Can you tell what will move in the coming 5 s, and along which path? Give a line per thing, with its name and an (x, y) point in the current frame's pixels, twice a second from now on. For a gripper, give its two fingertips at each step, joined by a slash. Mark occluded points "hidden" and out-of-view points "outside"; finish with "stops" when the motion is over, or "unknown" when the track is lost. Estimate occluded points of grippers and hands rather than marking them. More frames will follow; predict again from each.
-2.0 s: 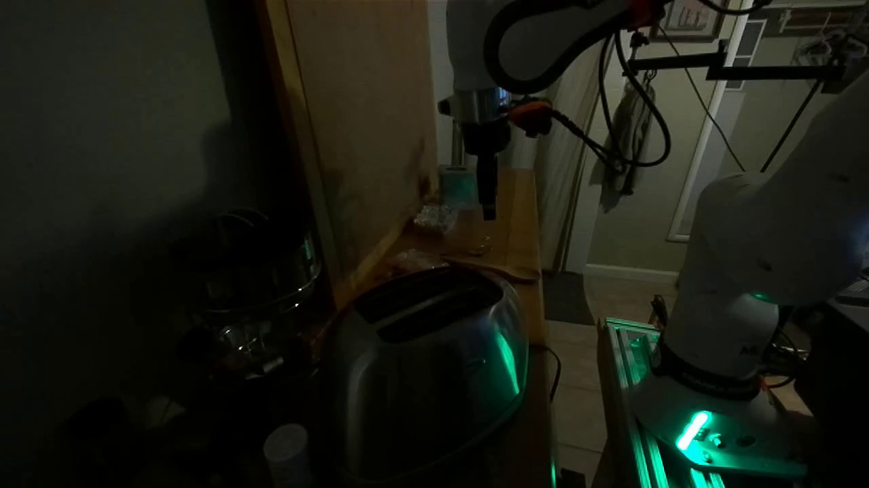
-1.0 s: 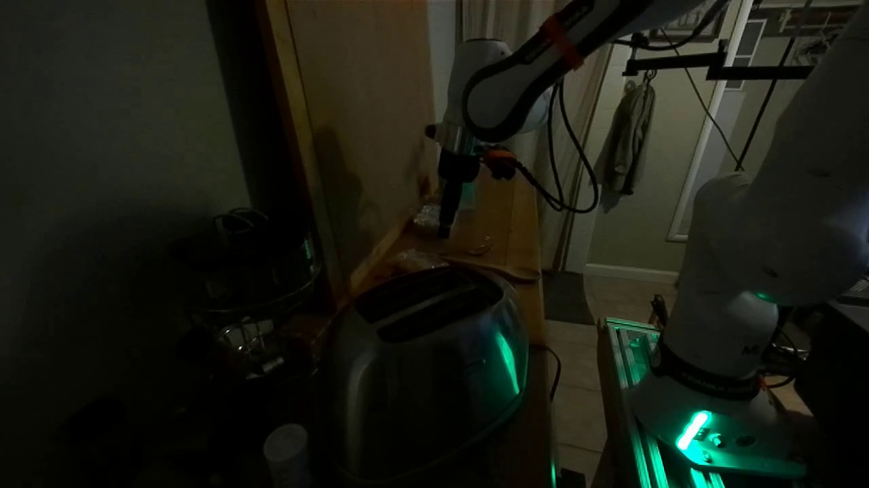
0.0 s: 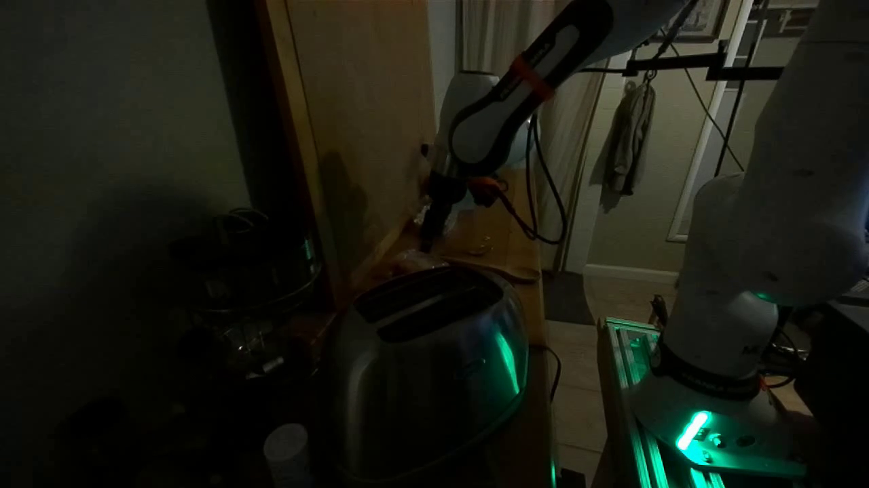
gripper: (436, 233)/(425, 251) (430, 245)/(415, 262) (421, 256)/(413, 265) (423, 255)/(411, 267) (424, 257)/(413, 268) (419, 262)/(417, 264) (418, 261)/(416, 263) (421, 253)/(411, 263) stops

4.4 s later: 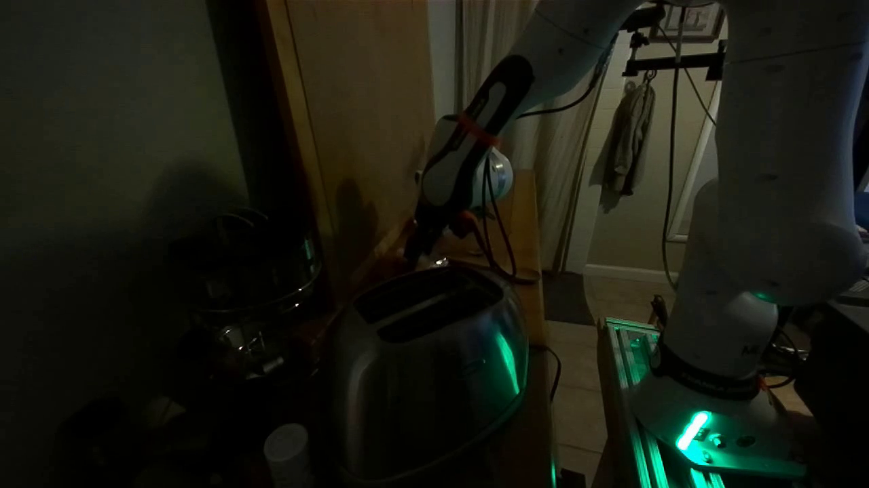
clear plastic bag: (417, 263) (417, 263) (415, 260) (414, 259) (415, 259) (415, 259) (413, 256) (416, 248) (420, 240) (424, 232) (425, 228)
gripper: (425, 253)/(411, 267) (424, 254)/(411, 267) (418, 258)/(413, 263) (417, 258)/(413, 262) (422, 253)/(409, 267) (417, 256)/(410, 263) (411, 257)/(411, 258) (405, 246)/(404, 246) (414, 225)/(413, 226) stops

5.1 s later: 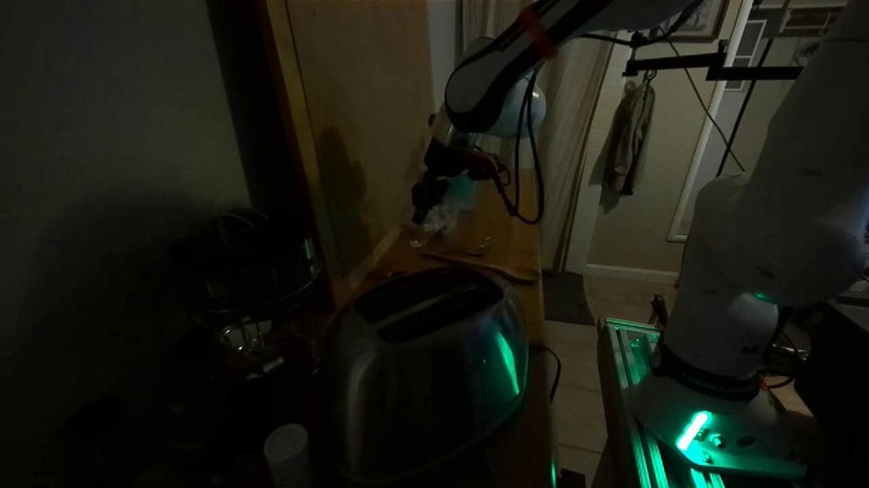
clear plastic bag: (425, 228) (433, 229) (438, 232) (431, 236) (423, 239) (416, 243) (412, 247) stops
gripper: (418, 222)/(417, 222) (427, 220)/(426, 220) (435, 222)/(435, 222) (431, 228)/(431, 228) (424, 234)/(424, 234) (418, 237)/(418, 237) (415, 245)/(414, 245) stops

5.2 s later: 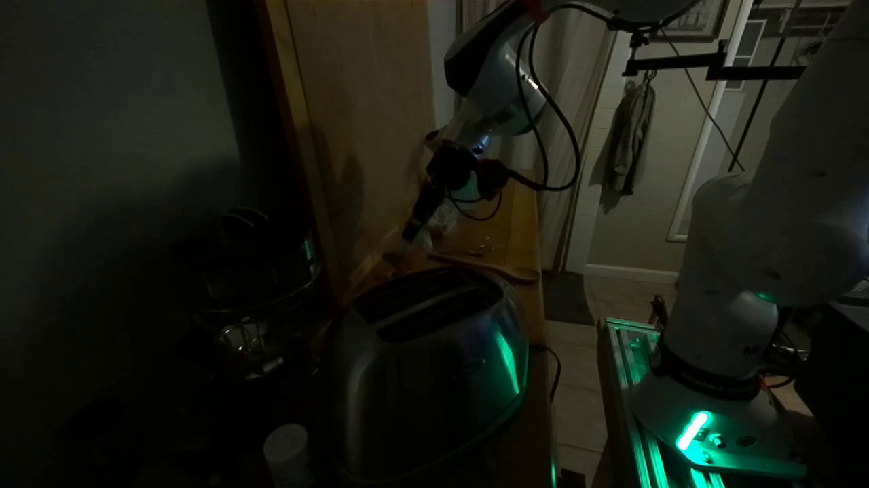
clear plastic bag: (407, 245) (409, 250) (409, 251) (408, 250) (404, 244) (405, 235) (412, 230) (421, 242) (427, 254) (422, 263) (418, 263)
gripper: (409, 240)/(409, 240) (409, 244)/(409, 244) (410, 245)/(410, 245) (409, 245)/(409, 245) (404, 240)/(404, 239) (403, 231)/(403, 232) (406, 222)/(406, 222) (415, 232)/(414, 233) (421, 252)/(421, 253) (419, 252)/(417, 260) (415, 233)/(409, 251)

